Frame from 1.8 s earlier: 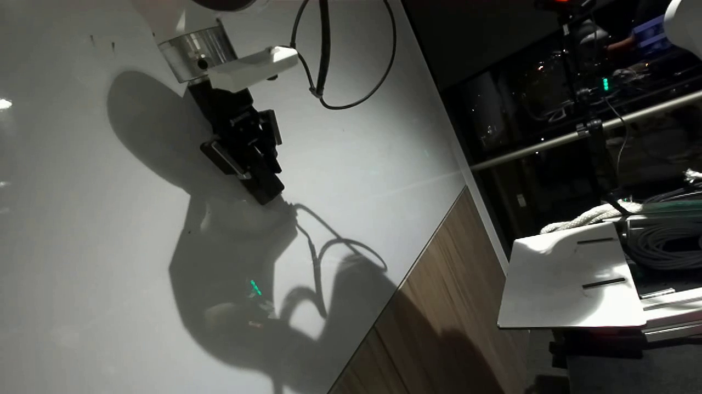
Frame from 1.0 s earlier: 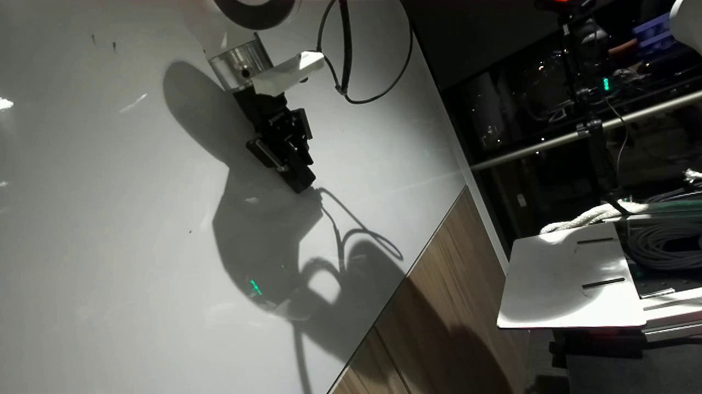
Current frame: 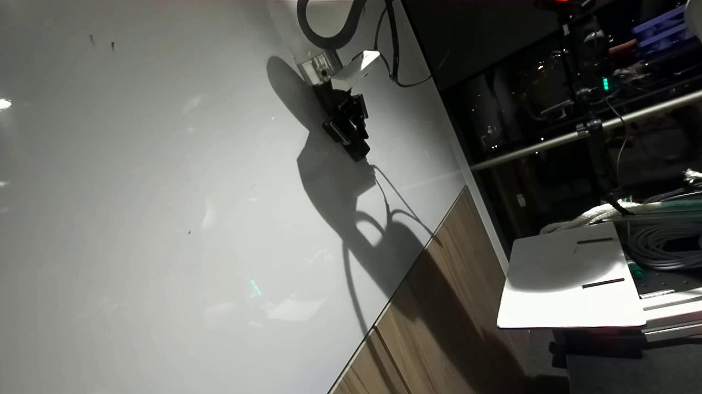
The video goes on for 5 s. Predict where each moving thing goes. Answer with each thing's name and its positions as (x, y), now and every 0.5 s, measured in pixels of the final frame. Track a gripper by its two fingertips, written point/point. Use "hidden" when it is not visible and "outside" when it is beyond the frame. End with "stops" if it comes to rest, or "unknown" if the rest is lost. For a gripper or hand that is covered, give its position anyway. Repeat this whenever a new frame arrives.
black whiteboard eraser: (348, 138) (372, 142) (418, 149) (475, 182) (491, 214) (504, 236) (512, 246) (509, 251) (510, 253) (515, 256) (517, 258)
gripper: (364, 139)/(355, 150) (386, 143)/(377, 154) (437, 146)/(430, 159) (499, 173)/(492, 187) (518, 207)/(510, 222) (525, 227)/(518, 243) (535, 237)/(530, 253) (528, 243)/(524, 258) (530, 244)/(526, 259) (535, 247)/(532, 261) (537, 248)/(534, 262)

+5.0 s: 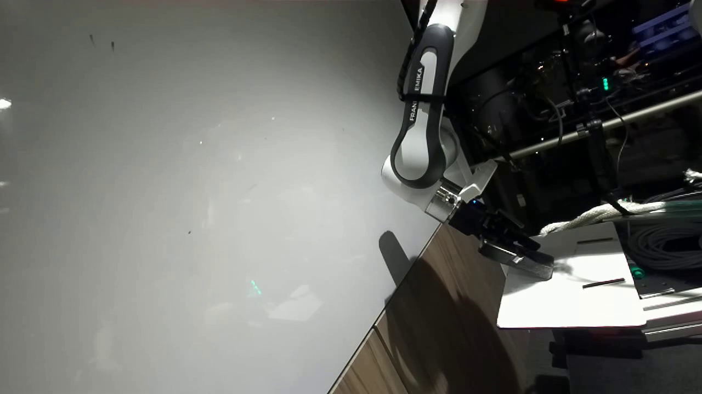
gripper: (537, 248)/(534, 262) (537, 246)/(534, 265) (540, 244)/(536, 270) (530, 245)/(528, 271) (519, 246)/(519, 276) (532, 246)/(533, 276) (525, 244)/(526, 274) (503, 221)/(500, 249) (481, 199)/(471, 220) stops

